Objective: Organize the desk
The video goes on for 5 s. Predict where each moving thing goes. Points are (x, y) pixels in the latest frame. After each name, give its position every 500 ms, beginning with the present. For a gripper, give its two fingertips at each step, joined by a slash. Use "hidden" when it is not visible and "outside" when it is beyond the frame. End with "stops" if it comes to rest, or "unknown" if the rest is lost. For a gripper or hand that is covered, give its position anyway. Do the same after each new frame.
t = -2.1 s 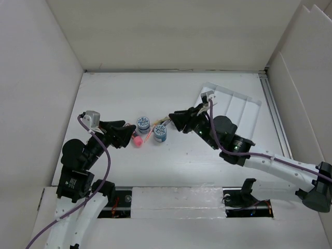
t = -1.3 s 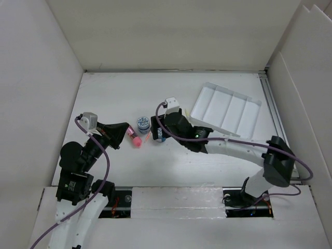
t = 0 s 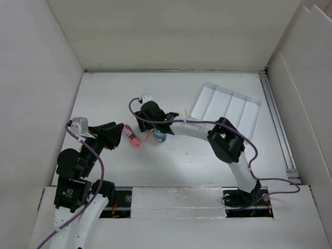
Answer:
blue jar with patterned lid: (144, 125) (157, 101) (238, 105) hidden hidden (253, 109) stops
robot's left gripper: (115, 122)/(122, 123) (114, 122)/(122, 124) (115, 124)/(124, 126) (115, 125)/(124, 127) (115, 125)/(124, 127) (112, 123)/(128, 128) stops
robot's right gripper: (140, 125)/(150, 120) (155, 101)/(167, 99) (239, 98)/(247, 106) (251, 103)/(258, 112) (251, 102)/(260, 114) (217, 89)/(217, 89) (153, 137)/(168, 132) (154, 135)/(169, 129) (154, 133)/(165, 129) (163, 124)/(176, 121) (239, 115)/(249, 123)

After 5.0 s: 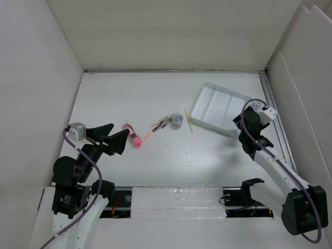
clear tube with pink cap: (133, 135) (133, 135) (133, 135) (133, 135) (133, 135) (132, 135) (132, 133) (132, 130) (168, 107) (203, 101) (202, 105)
robot's left gripper: (113, 124)/(128, 129) (113, 124)/(128, 129) (113, 124)/(128, 130) (115, 125)/(126, 129) (116, 125)/(123, 128) (110, 124)/(118, 125) stops
robot's right gripper: (241, 115)/(251, 123) (253, 117)/(260, 127) (251, 115)/(260, 127) (246, 105)/(247, 106) (159, 127)/(165, 125) (134, 138)/(145, 132) (129, 140)/(140, 135) (132, 139)/(139, 136) (164, 104)/(170, 105) (201, 98)/(206, 102) (198, 106)/(202, 110)

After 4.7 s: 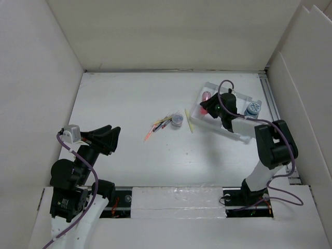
clear tube with pink cap: (205, 103) (201, 106) (199, 109) stops
small clear jar of paper clips: (177, 120) (177, 120) (177, 120) (177, 120) (177, 120) hidden hidden hidden hidden (219, 106) (221, 102)
robot's left gripper: (110, 125)/(119, 126) (111, 125)/(119, 127) (111, 125)/(119, 127) (111, 125)/(119, 127) (111, 125)/(120, 127) (111, 125)/(120, 127) (111, 125)/(120, 127) (112, 125)/(120, 127) (112, 125)/(120, 127) (118, 122)/(127, 124) (125, 120)/(134, 123)
robot's right gripper: (200, 103)/(205, 108) (198, 105)/(203, 110) (198, 103)/(203, 108) (184, 110)/(184, 110) (170, 116)/(184, 118) (171, 114)/(185, 116) (172, 115)/(185, 117) (173, 113)/(184, 115) (203, 98)/(213, 103) (224, 97)/(232, 104) (222, 96)/(229, 103)

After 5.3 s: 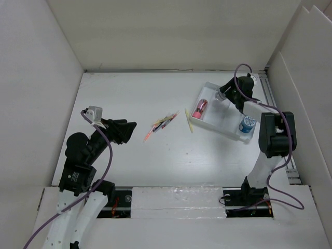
robot's left gripper: (126, 120)/(135, 122) (128, 119)/(137, 121) (127, 119)/(136, 121) (126, 119)/(135, 122) (124, 117)/(132, 118) (124, 115)/(125, 115) (122, 117)/(125, 117) (123, 119)/(129, 119) (135, 126)/(141, 126) (130, 124)/(140, 125) (134, 123)/(144, 124)
robot's right gripper: (221, 88)/(228, 95) (222, 89)/(229, 96) (223, 89)/(232, 98) (218, 84)/(227, 92) (185, 89)/(185, 89) (153, 76)/(153, 76) (150, 58)/(150, 58) (155, 81)/(155, 81) (161, 81)/(164, 81) (163, 86)/(165, 86) (172, 91)/(173, 91)

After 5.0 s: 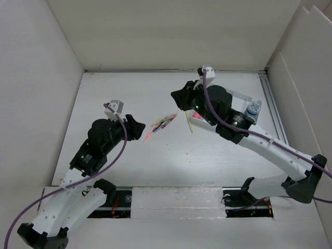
yellow highlighter: (189, 120) (189, 120) hidden (189, 120) (189, 120) (190, 116) (212, 109) (237, 116) hidden (235, 122) (235, 122)
robot's left gripper: (135, 123)/(144, 124) (136, 108)/(146, 109) (121, 105)/(133, 105) (123, 107)/(136, 107) (124, 107)/(137, 107) (124, 107)/(137, 107) (124, 107)/(137, 107) (124, 107)/(136, 107) (122, 107)/(135, 107) (113, 107)/(127, 104) (110, 108)/(125, 104)
robot's right gripper: (172, 91)/(173, 91) (171, 90)/(171, 90) (171, 116)/(175, 115) (185, 128)/(191, 128) (189, 128)/(192, 128) (189, 129)/(189, 129) (226, 118)/(226, 118) (231, 122)/(233, 124) (213, 117)/(214, 117) (180, 118)/(180, 118) (170, 119)/(170, 119)

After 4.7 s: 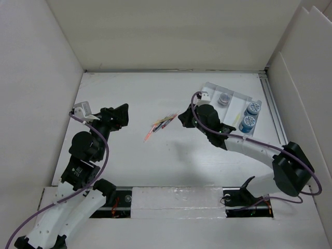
orange highlighter: (150, 132) (150, 132) (150, 132) (150, 132) hidden hidden hidden (149, 132) (163, 114) (199, 111) (232, 117)
amber highlighter: (161, 121) (161, 121) hidden (161, 121) (161, 121) (161, 121) (161, 120) (160, 114) (159, 105) (158, 97) (158, 90)
robot's left gripper: (112, 107)/(126, 103) (109, 108)/(124, 104) (117, 108)/(128, 107) (121, 108)/(132, 108) (122, 108)/(133, 109) (122, 108)/(133, 109) (123, 109)/(134, 109) (123, 109)/(134, 109) stops
robot's right gripper: (178, 116)/(178, 116) (166, 119)/(170, 119) (156, 128)/(165, 127) (150, 131)/(159, 130) (147, 138)/(153, 137) (145, 137)/(152, 136) (146, 134)/(149, 134) (152, 139)/(152, 139) (156, 122)/(157, 122) (204, 117)/(204, 117) (231, 121)/(231, 122)

